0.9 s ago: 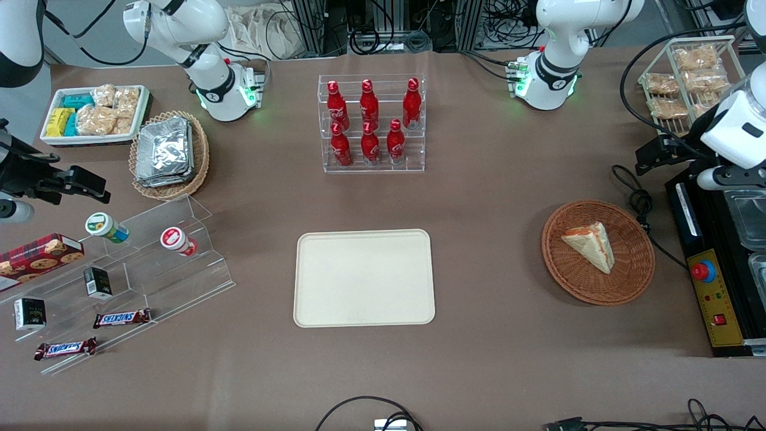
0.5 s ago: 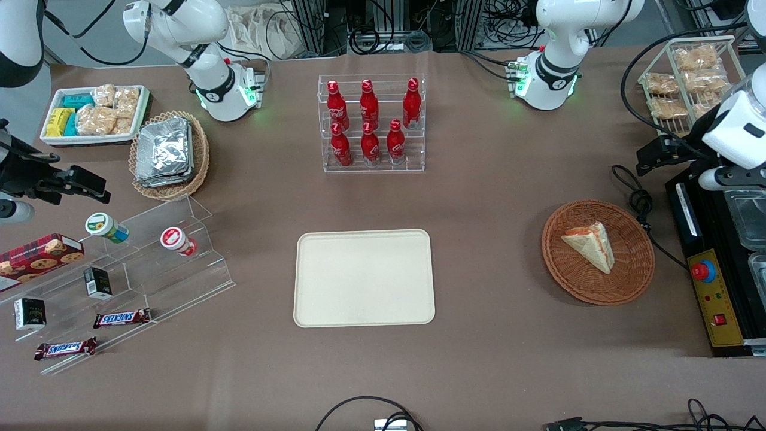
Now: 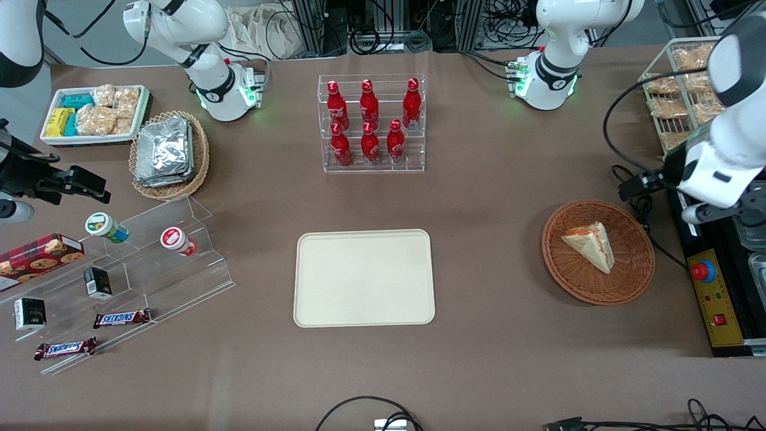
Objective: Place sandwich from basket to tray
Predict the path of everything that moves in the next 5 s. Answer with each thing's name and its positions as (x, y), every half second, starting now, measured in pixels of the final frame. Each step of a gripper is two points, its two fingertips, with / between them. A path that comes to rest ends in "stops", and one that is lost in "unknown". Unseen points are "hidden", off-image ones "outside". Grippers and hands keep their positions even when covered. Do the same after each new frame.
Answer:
triangular sandwich: (591, 245) (591, 245) (591, 245) (591, 245) (591, 245) (592, 247) (592, 249) (582, 250) (556, 257) (505, 262) (446, 266)
gripper: (622, 197)/(664, 185) (596, 217)/(627, 199) (588, 224)/(615, 205) (582, 239)/(605, 218) (577, 245)/(599, 225) (583, 246)/(597, 233) (588, 244)/(594, 239) (579, 239)/(586, 235) (556, 244)/(565, 242) (503, 243)/(512, 242) (439, 246)/(448, 246)

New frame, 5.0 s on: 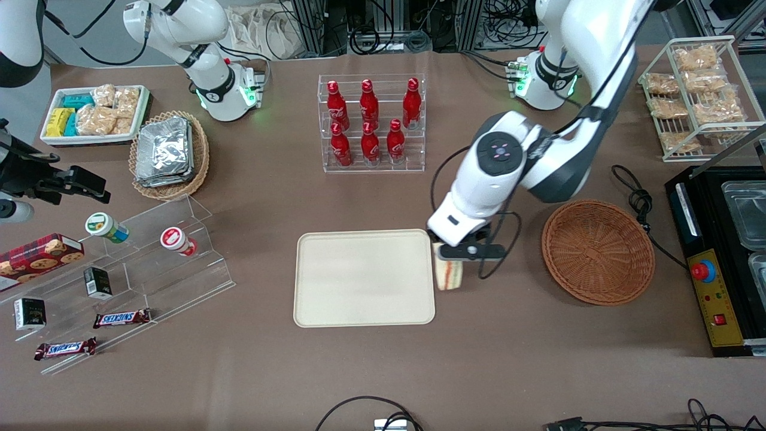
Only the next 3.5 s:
triangular sandwich: (448, 266) (426, 267) (415, 267) stops
gripper: (443, 246)/(453, 246) (419, 253)/(428, 253) (411, 255)/(420, 256) (408, 257)/(420, 258) (397, 257)/(426, 258) (405, 274)/(440, 270) (479, 276)/(517, 261) (554, 263)/(595, 245)

